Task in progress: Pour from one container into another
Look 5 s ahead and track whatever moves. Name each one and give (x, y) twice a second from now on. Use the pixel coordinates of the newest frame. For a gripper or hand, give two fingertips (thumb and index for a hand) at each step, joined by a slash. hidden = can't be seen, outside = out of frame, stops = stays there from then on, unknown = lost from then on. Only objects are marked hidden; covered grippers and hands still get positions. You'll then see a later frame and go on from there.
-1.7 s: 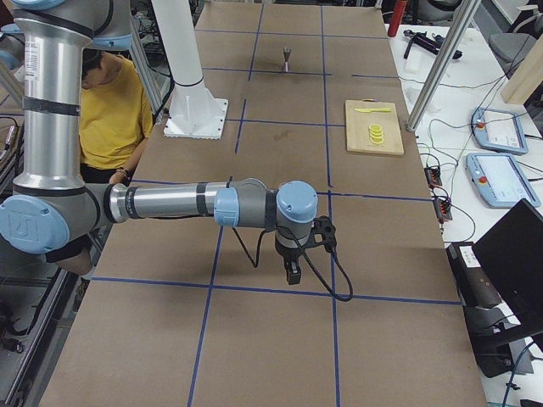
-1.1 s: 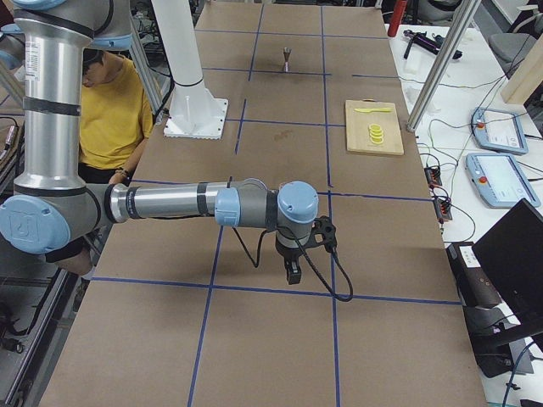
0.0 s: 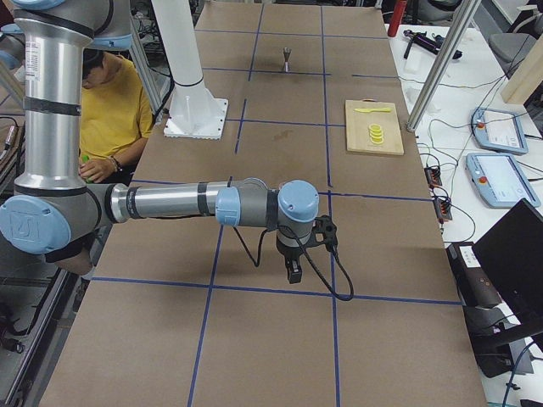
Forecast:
hand on the right: (82, 164)/(80, 173) (82, 153)/(79, 163) (81, 143)/(78, 154) (81, 141)/(78, 152) (81, 142)/(78, 152) (81, 143)/(78, 153) (82, 142)/(79, 151) (82, 143)/(79, 153) stops
robot's left gripper: outside outside/(307, 0) outside/(307, 1) outside/(306, 1) (317, 0)/(311, 6) (320, 24)/(315, 29) (305, 41)/(302, 46) (292, 36)/(290, 43) (283, 36)/(281, 43) (281, 35)/(279, 42) (279, 40)/(277, 48)
robot's right gripper: (286, 248)/(292, 277) (285, 248)/(290, 278) (285, 248)/(291, 277) (285, 247)/(290, 277) (284, 246)/(290, 276) (285, 241)/(291, 271) (286, 235)/(293, 264) (286, 232)/(293, 262) stops

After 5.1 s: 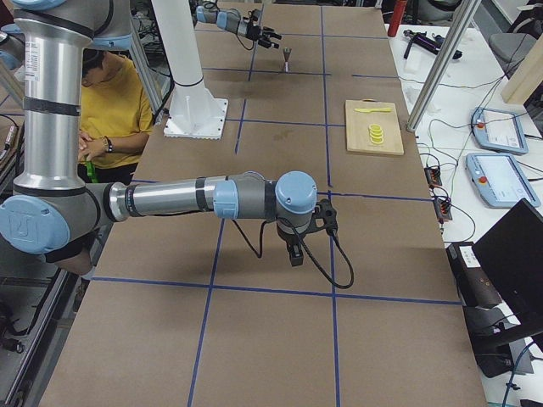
hand on the right: (82, 145)/(79, 156) (82, 145)/(79, 156) (82, 146)/(79, 157) (82, 146)/(79, 158) (82, 147)/(79, 159) (82, 149)/(78, 162) (82, 150)/(78, 163) (82, 150)/(79, 164) (82, 152)/(79, 167) (82, 156)/(81, 172) (90, 166)/(91, 178)
robot's left gripper: (279, 42)/(276, 50) (278, 44)/(276, 53) (278, 48)/(275, 57) (277, 53)/(274, 62) (276, 58)/(273, 66) (281, 56)/(279, 65) (284, 58)/(282, 67) (286, 58)/(284, 67) (286, 60)/(285, 68) stops

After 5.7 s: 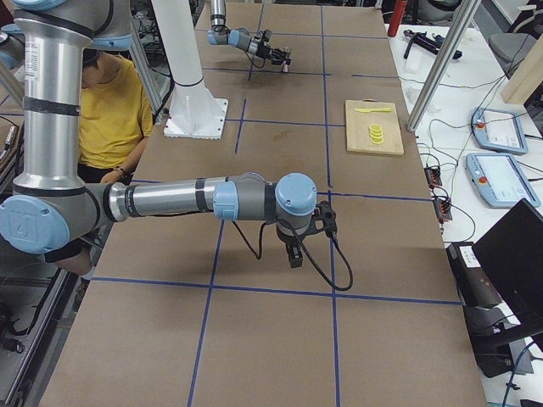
hand on the right: (102, 181)/(104, 187) (103, 181)/(105, 187) (103, 181)/(106, 187) (103, 181)/(106, 187) outside outside outside outside (95, 178)/(99, 187) (89, 169)/(96, 183) (86, 166)/(94, 183)
robot's right gripper: (287, 231)/(293, 260) (289, 226)/(297, 255) (301, 207)/(312, 234) (308, 186)/(319, 211) (294, 175)/(304, 198) (292, 170)/(299, 192) (288, 170)/(293, 190) (276, 165)/(280, 182) (272, 168)/(274, 185) (272, 171)/(274, 188) (274, 174)/(276, 191)

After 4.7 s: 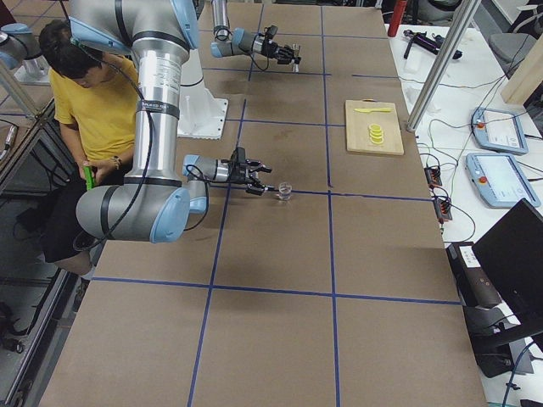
small clear glass cup: (285, 192) (285, 192) (285, 192) (285, 192) (285, 192) (285, 192) (285, 192) (286, 189) (287, 187) (289, 173) (289, 164)
green-handled reacher stick: (93, 203) (93, 206) (93, 208) (93, 210) (93, 211) (93, 212) (93, 212) (93, 212) (93, 212) (91, 214) (90, 216)
hand on the right: (86, 165)/(94, 181) (86, 168)/(95, 183) (87, 171)/(95, 186) (87, 173)/(95, 187) (87, 175)/(96, 188) (87, 175)/(96, 189) (87, 175)/(96, 189) (88, 175)/(96, 189) (88, 175)/(97, 189) (84, 176)/(91, 190) (79, 181)/(88, 193)
robot's right gripper: (272, 172)/(274, 189) (276, 176)/(278, 193) (280, 182)/(281, 199) (283, 185)/(284, 201) (285, 184)/(286, 201) (286, 185)/(287, 202) (286, 186)/(288, 202) (288, 189)/(289, 200) (290, 187)/(291, 196) (293, 175)/(294, 184) (293, 157)/(295, 165)

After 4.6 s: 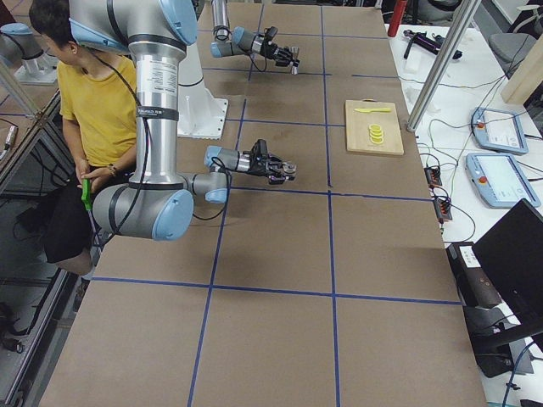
metal jigger: (294, 60) (294, 63) (291, 74) (288, 81) (285, 87) (282, 93) (279, 95) stops
small clear glass cup: (289, 170) (289, 163) (285, 135) (283, 115) (281, 97) (280, 79) (283, 73) stops
hand on the left: (88, 173)/(82, 184) (87, 173)/(82, 184) (89, 173)/(84, 184) (90, 173)/(85, 184) (91, 173)/(85, 184) (92, 173)/(86, 184) (92, 173)/(86, 184) (86, 149)/(80, 158) (75, 110)/(71, 115) (66, 76)/(62, 78) (68, 76)/(63, 73)
robot's left gripper: (297, 66)/(295, 68) (294, 72)/(293, 74) (293, 80)/(291, 83) (290, 89)/(287, 91) (287, 99)/(283, 101) (284, 102)/(280, 104) (281, 103)/(277, 105) stops
robot's right gripper: (293, 172)/(294, 181) (293, 153)/(295, 162) (288, 133)/(292, 141) (282, 113)/(286, 120) (276, 95)/(280, 102) (278, 74)/(282, 80) (286, 74)/(290, 79) (287, 74)/(291, 78) (286, 75)/(290, 79) stops

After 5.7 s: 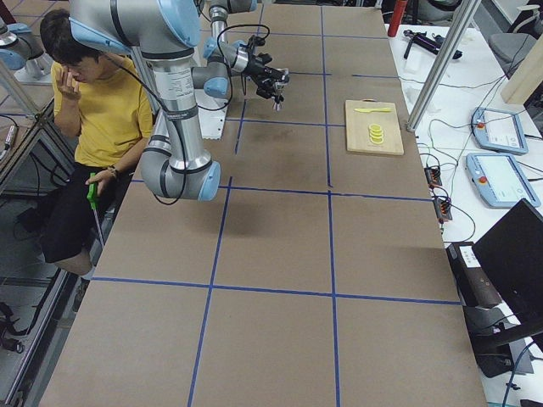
hand on the left: (70, 75)/(65, 68) (68, 76)/(61, 73) (66, 77)/(56, 77) (65, 77)/(54, 80) (65, 77)/(55, 79) (65, 77)/(55, 79) (61, 76)/(48, 71) (61, 75)/(49, 70) (63, 76)/(52, 71) (66, 77)/(56, 73) (68, 78)/(59, 75)

